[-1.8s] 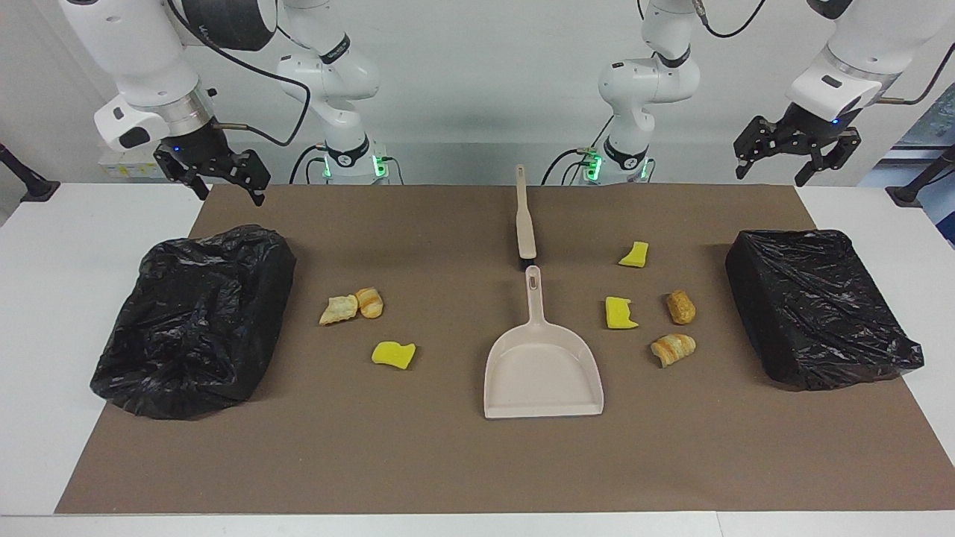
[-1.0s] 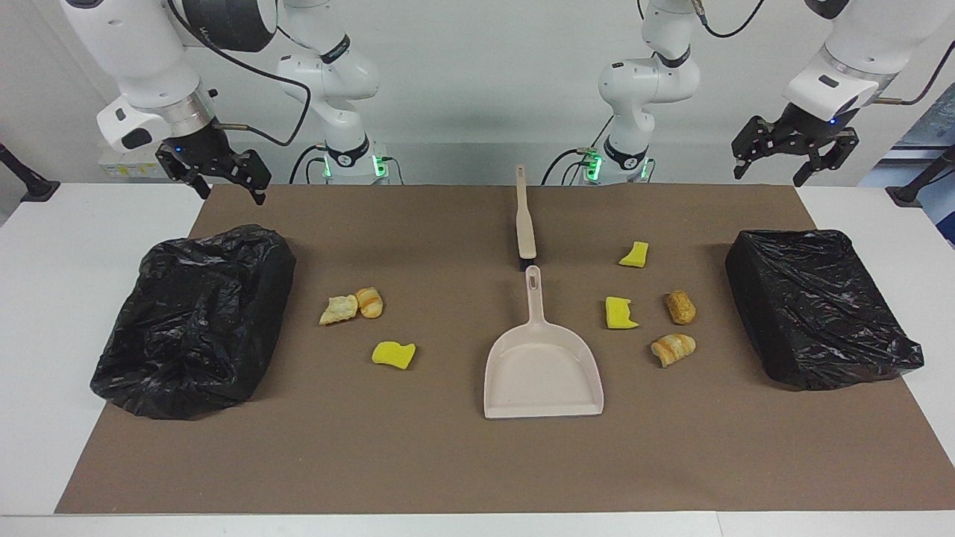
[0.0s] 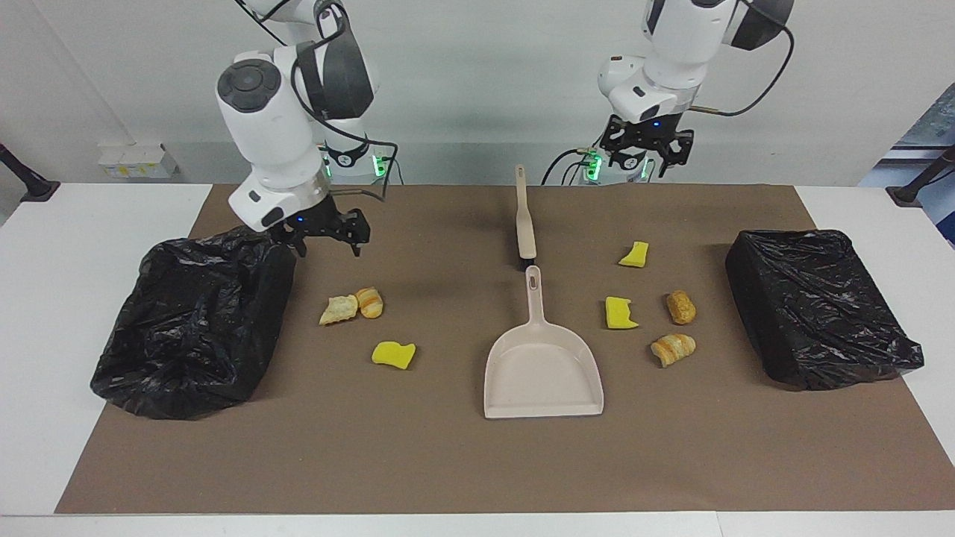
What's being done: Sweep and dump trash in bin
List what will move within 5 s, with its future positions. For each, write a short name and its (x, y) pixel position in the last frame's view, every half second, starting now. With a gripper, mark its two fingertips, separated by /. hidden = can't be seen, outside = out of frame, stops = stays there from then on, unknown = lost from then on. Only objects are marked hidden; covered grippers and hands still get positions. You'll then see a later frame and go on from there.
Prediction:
beige dustpan: (543, 361) (543, 361) (543, 361) (543, 361) (537, 365) (520, 368) (510, 349) (510, 308) (497, 280) (501, 282) (512, 288)
beige hand brush: (524, 219) (524, 219) hidden hidden hidden hidden (617, 249) (688, 276) (719, 303) (695, 314) (632, 302)
brown bread roll: (680, 306) (680, 306) (680, 306) (680, 306) (680, 306) (680, 306) (680, 306) (680, 306) (680, 306) (672, 305) (614, 293)
striped croissant piece: (673, 349) (673, 349) (673, 349) (673, 349) (673, 349) (673, 349) (673, 349) (673, 349) (673, 349) (667, 349) (608, 349)
robot's left gripper: (614, 164)/(660, 174) (547, 182)/(588, 188) (510, 186)/(546, 192) (503, 192)/(536, 196) (514, 195)/(527, 197) (530, 193)/(540, 193) (595, 211)/(606, 209) (668, 243)/(679, 241) (699, 264)/(710, 263) (683, 273)/(694, 273) (627, 263)/(638, 265)
robot's right gripper: (305, 253)/(354, 252) (400, 290)/(446, 289) (482, 307)/(526, 305) (513, 303)/(553, 300) (523, 307)/(537, 306) (505, 316)/(519, 315) (465, 297)/(478, 291) (456, 285)/(462, 273) (448, 271)/(449, 259) (455, 273)/(456, 261) (462, 281)/(464, 270)

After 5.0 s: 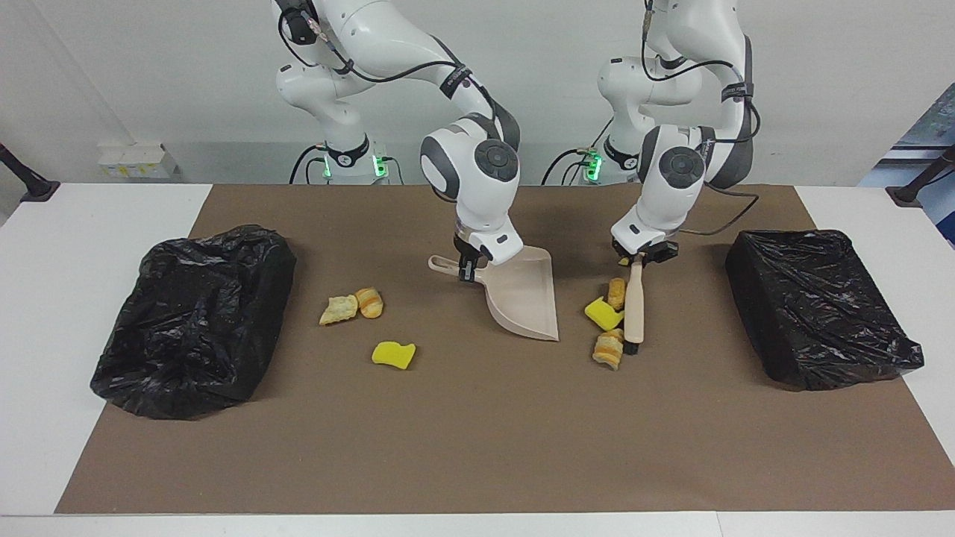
beige hand brush: (634, 303) (569, 276) (550, 267) (602, 251) (658, 228) (641, 243) (617, 261) (574, 263) (547, 262) (589, 281) (637, 324)
small yellow sponge piece: (634, 255) (634, 255) (634, 255) (634, 255) (634, 255) (614, 265) (592, 277) (551, 281) (516, 283) stops
notched yellow sponge piece: (603, 313) (535, 298) (514, 297) (512, 298) (512, 298) (511, 298) (511, 298) (505, 302) (499, 306) stops
brown bread roll: (616, 294) (550, 272) (528, 270) (525, 270) (525, 270) (525, 271) (524, 271) (514, 272) (503, 273) stops
striped croissant piece: (609, 349) (588, 345) stops
robot's left gripper: (629, 264)/(640, 265) (567, 239)/(577, 242) (541, 229)/(551, 231) (593, 208)/(604, 207) (633, 190)/(643, 185) (625, 196)/(633, 191) (587, 235)/(595, 230) (538, 233)/(548, 231) (524, 223)/(535, 223) (578, 241)/(589, 241) (641, 287)/(653, 289)

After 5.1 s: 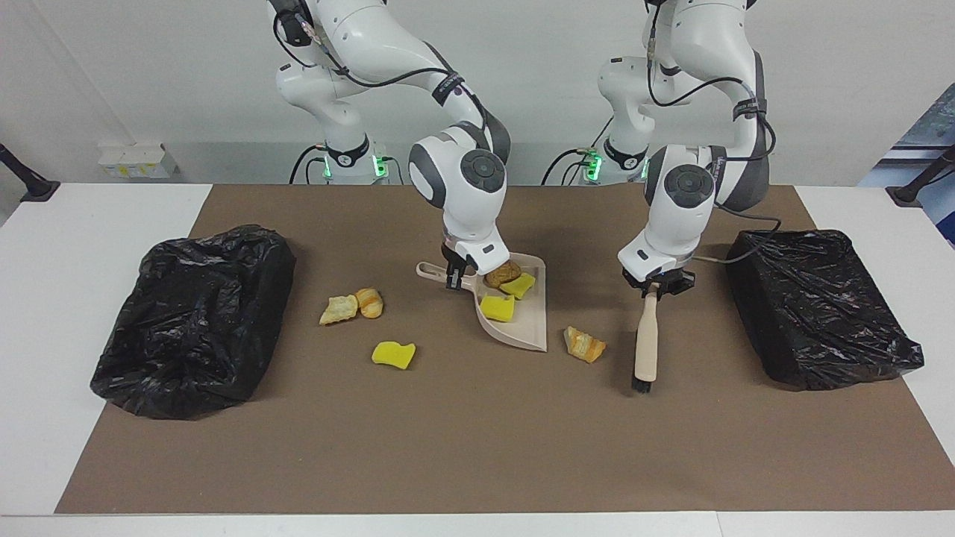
beige dustpan: (501, 297) (501, 297) (499, 297) (477, 297) (424, 277) (351, 264) (271, 261) (187, 258) (119, 259) (93, 251) (87, 245)
beige hand brush: (648, 337) (610, 322) (553, 291) (564, 288) (560, 273) (521, 237) (521, 220) (519, 215) stops
small yellow sponge piece: (518, 285) (518, 284) (518, 278) (495, 276) (447, 254) (380, 242) (304, 237) (227, 238) (189, 255) (177, 278) (178, 285)
notched yellow sponge piece: (498, 307) (498, 307) (490, 301) (468, 303) (417, 284) (345, 274) (262, 269) (175, 264) (117, 265) (148, 282) (160, 299)
brown bread roll: (503, 273) (503, 273) (501, 272) (477, 271) (425, 250) (357, 237) (281, 232) (204, 228) (164, 233) (180, 254) (186, 261)
striped croissant piece: (583, 345) (576, 341) (520, 304) (500, 303) (451, 282) (383, 270) (302, 266) (221, 268) (175, 280) (171, 334) (171, 355)
robot's left gripper: (644, 296)/(656, 298) (622, 285)/(633, 289) (569, 258)/(578, 263) (578, 251)/(588, 254) (557, 236)/(568, 237) (508, 203)/(518, 202) (507, 185)/(516, 184) (506, 185)/(517, 184) (498, 190)/(532, 192) (555, 209)/(598, 214) (643, 198)/(694, 202)
robot's right gripper: (450, 288)/(452, 276) (450, 288)/(452, 276) (449, 288)/(451, 276) (424, 297)/(425, 284) (366, 275)/(367, 262) (281, 265)/(284, 251) (197, 260)/(201, 246) (109, 246)/(117, 232) (15, 229)/(25, 216) (11, 216)/(20, 201) outside/(2, 185)

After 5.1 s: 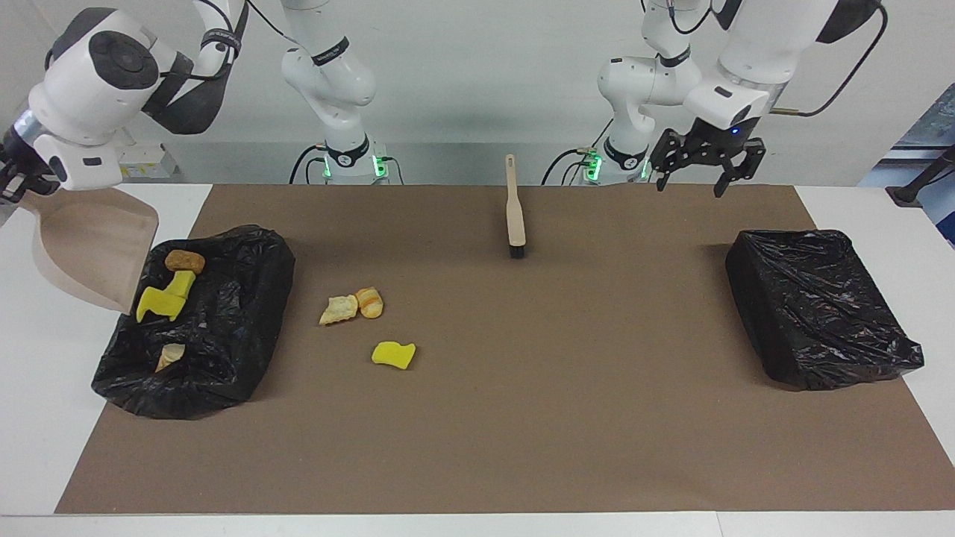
beige dustpan: (85, 243) (174, 261) (278, 276) (377, 303) (452, 320) (507, 334) (523, 344) stops
robot's left gripper: (667, 185)/(720, 190) (700, 168)/(758, 175) (724, 166)/(782, 171) (724, 163)/(780, 168) (722, 161)/(779, 166) (719, 158)/(775, 163) (716, 157)/(772, 162) (679, 182)/(734, 190) (589, 232)/(638, 238) (526, 255)/(569, 258) (501, 279)/(542, 280)
robot's right gripper: outside/(7, 185) (98, 231)/(107, 218) (203, 248)/(212, 236) (312, 267)/(323, 257) (414, 269)/(427, 262) (487, 278)/(500, 276) (498, 294)/(527, 291) (478, 261)/(519, 259) (492, 205)/(529, 204) (495, 183)/(529, 181) (500, 185)/(522, 184)

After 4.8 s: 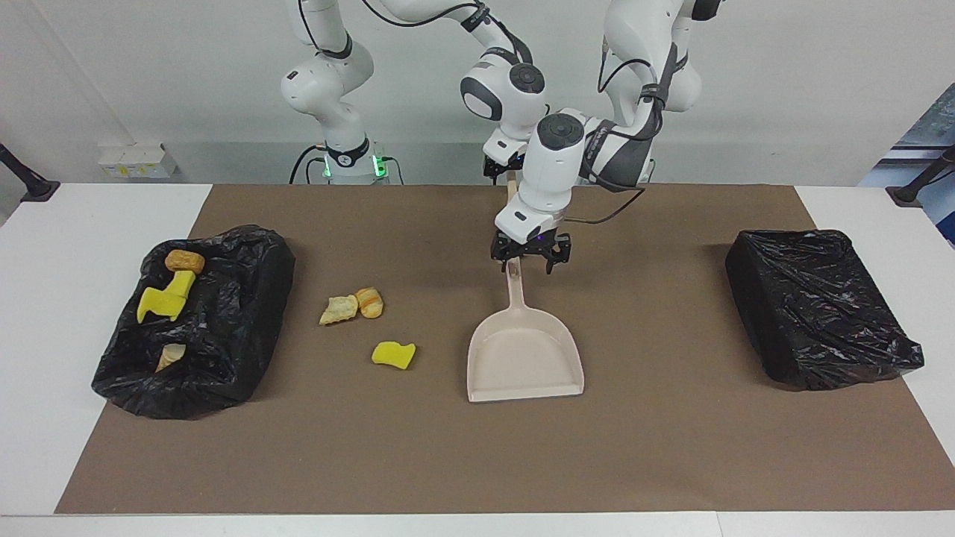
beige dustpan: (524, 345) (524, 345) (524, 345) (524, 344) (524, 340) (525, 335) (526, 329) (516, 317) (508, 310) (503, 299) (504, 295)
beige hand brush: (515, 210) (515, 210) (506, 214) (462, 220) (412, 233) (372, 252) (332, 270) (328, 284) (362, 287) (416, 303) (462, 304)
pale bread piece: (339, 309) (339, 309) (339, 309) (339, 309) (339, 309) (339, 309) (339, 309) (341, 309) (377, 309) (435, 320) (487, 318)
small golden bread piece: (369, 303) (369, 303) (369, 303) (369, 303) (369, 303) (369, 303) (369, 303) (370, 302) (399, 296) (432, 292) (454, 285)
yellow sponge piece with green backing: (394, 354) (394, 354) (394, 354) (394, 354) (394, 354) (394, 354) (394, 354) (394, 354) (398, 355) (423, 368) (440, 377)
robot's left gripper: (504, 271)/(545, 273) (502, 280)/(541, 280) (504, 280)/(536, 280) (508, 283)/(526, 283) (523, 287)/(536, 288) (556, 277)/(568, 282) (578, 281)/(588, 290) (569, 274)/(577, 284) (566, 271)/(573, 281) (560, 262)/(566, 272) (562, 260)/(567, 270)
robot's right gripper: (495, 183)/(527, 182) (505, 188)/(514, 188) (482, 188)/(491, 190) (442, 185)/(452, 188) (401, 211)/(411, 214) (350, 230)/(360, 234) (320, 239)/(330, 243) (339, 246)/(350, 249) (365, 250)/(375, 252) (412, 268)/(423, 268) (446, 268)/(456, 266)

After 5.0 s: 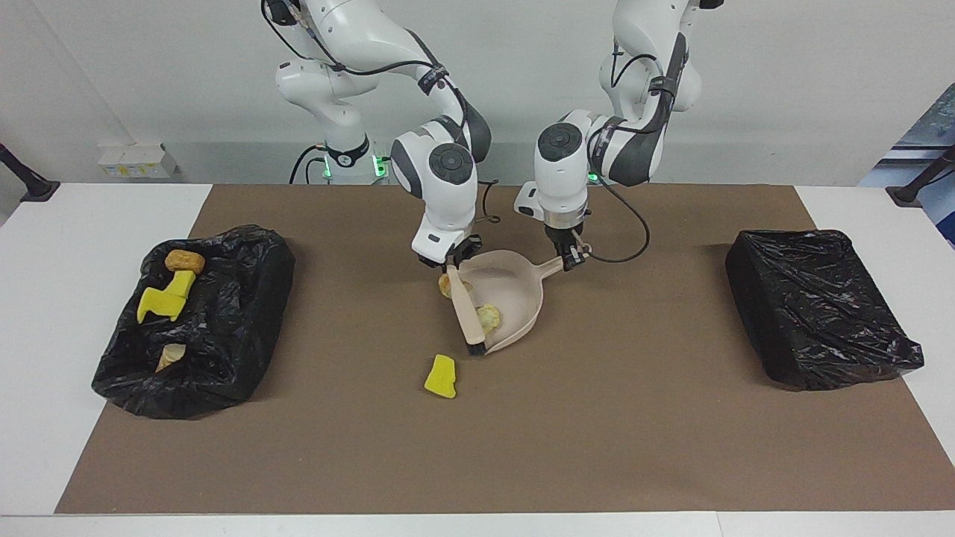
beige hand brush: (463, 304) (453, 309) (429, 332) (404, 366) (430, 346) (467, 310) (474, 283) (444, 278) (430, 279) (463, 272) (480, 268)
pale bread piece: (486, 318) (487, 317) (488, 317) (490, 318) (493, 317) (497, 316) (501, 291) (505, 284) stops
small golden bread piece: (454, 285) (454, 286) (454, 287) (454, 288) (455, 288) (457, 289) (453, 287) (453, 288) (456, 289) (480, 286) (493, 283)
yellow sponge piece with green backing: (440, 377) (440, 377) (440, 377) (441, 377) (459, 367) (489, 347) (489, 313) (455, 309) (430, 313) (455, 303) (478, 298)
robot's right gripper: (446, 269)/(456, 266) (420, 277)/(431, 274) (374, 309)/(385, 306) (389, 324)/(399, 320) (426, 298)/(434, 291) (438, 273)/(446, 266) (435, 242)/(443, 236) (400, 245)/(409, 240) (401, 245)/(412, 242) (454, 232)/(464, 229) (468, 224)/(478, 221)

